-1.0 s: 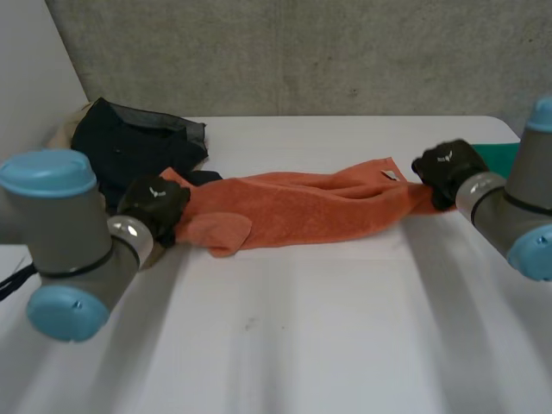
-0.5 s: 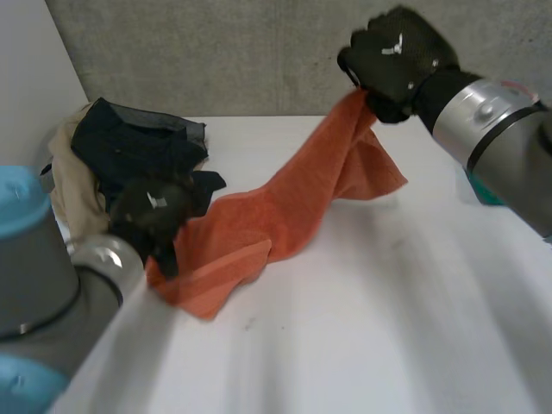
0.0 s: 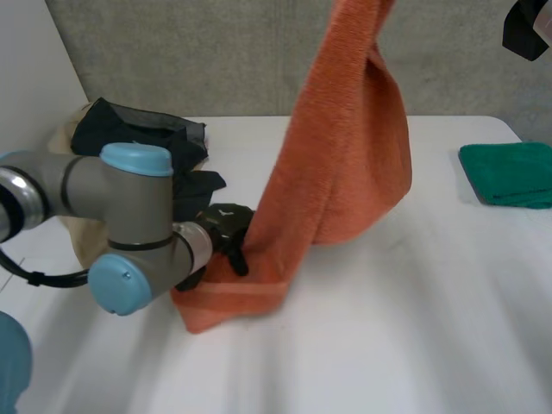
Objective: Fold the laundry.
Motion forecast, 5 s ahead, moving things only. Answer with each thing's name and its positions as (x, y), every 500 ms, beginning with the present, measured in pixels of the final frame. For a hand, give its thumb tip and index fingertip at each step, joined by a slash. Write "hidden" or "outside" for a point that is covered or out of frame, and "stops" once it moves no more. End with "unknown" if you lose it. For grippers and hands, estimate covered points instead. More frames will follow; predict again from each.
orange towel: (319, 173) (313, 195) (307, 218) (306, 212) (304, 220) (317, 137) (317, 152) (319, 226) (328, 286) (306, 260) (323, 56)
left gloved robot hand: (244, 273)/(256, 233) (210, 262)/(220, 230) (177, 251)/(183, 227) (131, 219)/(140, 193) (136, 185)/(146, 164) (154, 108)/(159, 84) (164, 199)/(171, 176) (143, 278)/(156, 253) (105, 352)/(128, 321) (147, 236)/(155, 216) (97, 14)/(97, 0)
right gloved robot hand: outside outside (454, 249)/(446, 231) (517, 220)/(507, 200) (531, 181)/(522, 162) (527, 95)/(523, 76) (499, 181)/(493, 164) (507, 258)/(499, 244) (545, 298)/(533, 285) (500, 221)/(488, 205) outside

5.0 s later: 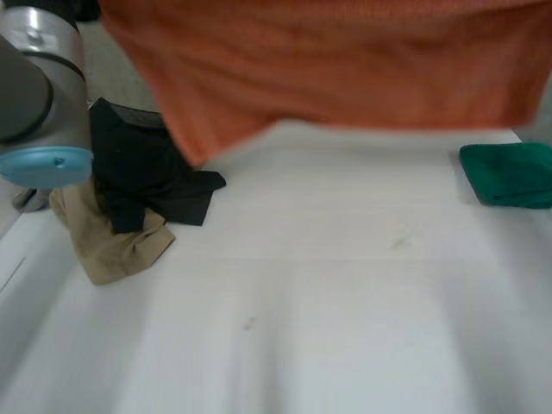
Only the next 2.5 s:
orange towel: (323, 56) (310, 198) (318, 232) (324, 272) (325, 200) (315, 9)
left gloved robot hand: (97, 14)/(97, 0) (149, 221)/(153, 200) (129, 283)/(140, 258) (112, 338)/(131, 309) (129, 164)/(137, 142) (92, 26)/(91, 4)
right gloved robot hand: outside (498, 210)/(491, 194) (498, 236)/(495, 223) outside (537, 205)/(527, 188) outside

